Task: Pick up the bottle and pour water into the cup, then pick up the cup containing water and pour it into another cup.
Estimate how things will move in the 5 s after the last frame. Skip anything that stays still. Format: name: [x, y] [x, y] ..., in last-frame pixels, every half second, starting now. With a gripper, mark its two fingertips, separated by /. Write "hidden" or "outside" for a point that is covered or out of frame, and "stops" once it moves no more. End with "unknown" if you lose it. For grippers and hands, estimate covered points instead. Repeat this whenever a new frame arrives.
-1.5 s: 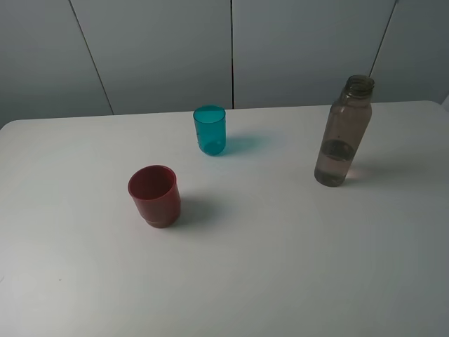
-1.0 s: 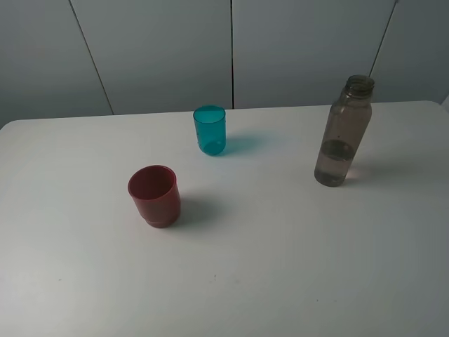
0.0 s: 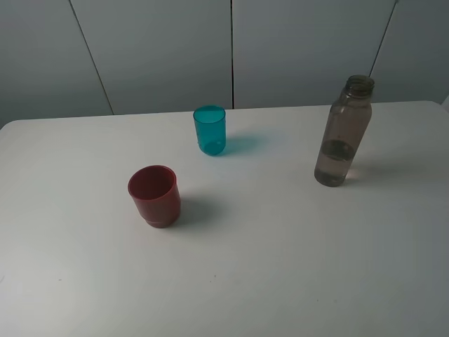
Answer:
black robot gripper: outside outside [417, 67]/[419, 61] [357, 133]/[359, 128] [341, 161]/[346, 154] [325, 175]/[342, 165] [314, 173]/[345, 160] [314, 161]/[353, 149] [314, 152]/[356, 143] [311, 155]/[356, 148] [307, 146]/[353, 140]

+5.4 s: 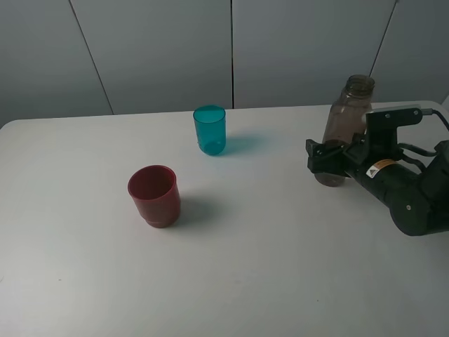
smoky transparent bottle: [344, 131] [344, 131] [344, 130] [346, 116] [325, 88] [291, 56] [266, 54] [256, 65] [254, 70] [254, 74] [255, 79]
black robot gripper: [307, 143]/[353, 138] [307, 143]/[352, 138] [311, 143]/[350, 138] [314, 131]/[349, 125] [296, 105]/[330, 99] [268, 75]/[299, 68] [248, 75]/[278, 63] [242, 86]/[269, 69] [246, 93]/[266, 70] [250, 98]/[265, 70] [252, 104]/[265, 71]

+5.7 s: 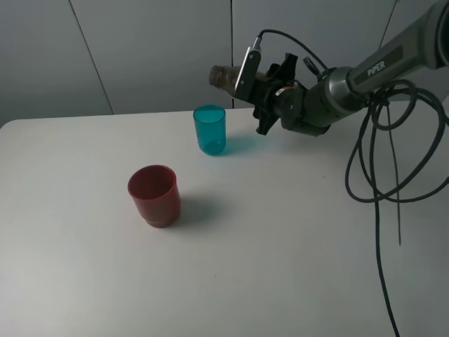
smoky transparent bottle: [257, 87] [257, 87] [260, 86] [262, 85] [262, 84] [262, 83] [262, 81] [259, 80] [256, 75] [252, 68] [250, 65]
black robot gripper: [256, 112]/[265, 72] [259, 112]/[264, 70] [264, 110]/[264, 68] [268, 109]/[264, 67] [270, 108]/[264, 66] [270, 107]/[263, 65] [270, 105]/[262, 63] [270, 103]/[259, 62] [268, 97]/[255, 57] [265, 90]/[251, 50] [265, 87]/[248, 47]

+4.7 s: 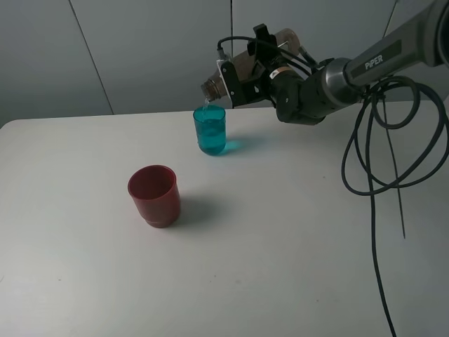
smoky transparent bottle: [251, 65] [250, 65] [249, 65] [248, 65] [248, 65] [252, 69] [288, 65] [323, 62] [323, 74] [323, 86] [324, 91]
black robot gripper: [264, 88]/[250, 47] [265, 86]/[247, 47] [265, 85]/[245, 47] [265, 85]/[244, 47] [265, 85]/[244, 47] [262, 92]/[252, 51] [281, 87]/[293, 64] [300, 82]/[332, 77] [300, 91]/[331, 86] [301, 99]/[331, 96] [297, 104]/[333, 100]

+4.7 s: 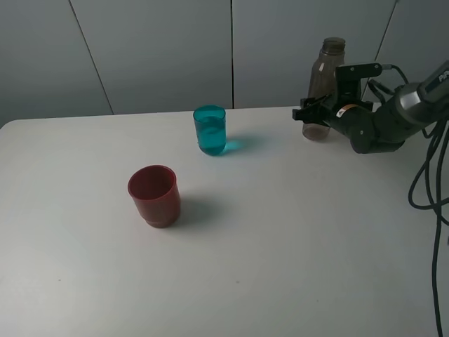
black robot gripper: [302, 103]/[330, 99] [295, 105]/[335, 101] [301, 118]/[341, 112] [291, 143]/[332, 123] [264, 149]/[301, 123] [223, 142]/[258, 115] [207, 139]/[242, 115] [199, 144]/[234, 121] [194, 142]/[228, 120] [190, 136]/[223, 115] [185, 141]/[219, 120]

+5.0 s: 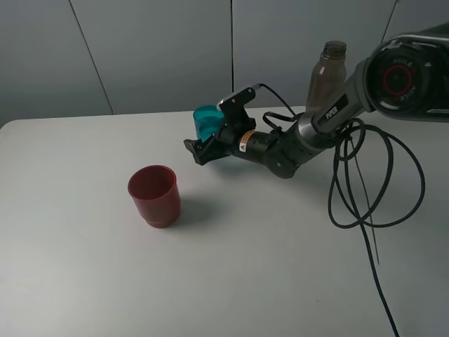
teal transparent cup: [210, 130] [210, 130] [210, 130] [210, 129] [210, 128] [206, 124] [199, 118] [190, 117] [176, 124] [174, 126] [170, 124]
black robot gripper: [184, 142]/[218, 121] [182, 136]/[216, 116] [182, 136]/[216, 117] [184, 133]/[216, 117] [187, 131]/[215, 118] [184, 127]/[212, 113] [176, 126]/[205, 107] [167, 130]/[197, 106] [153, 140]/[180, 110] [155, 143]/[177, 110] [152, 140]/[172, 106]

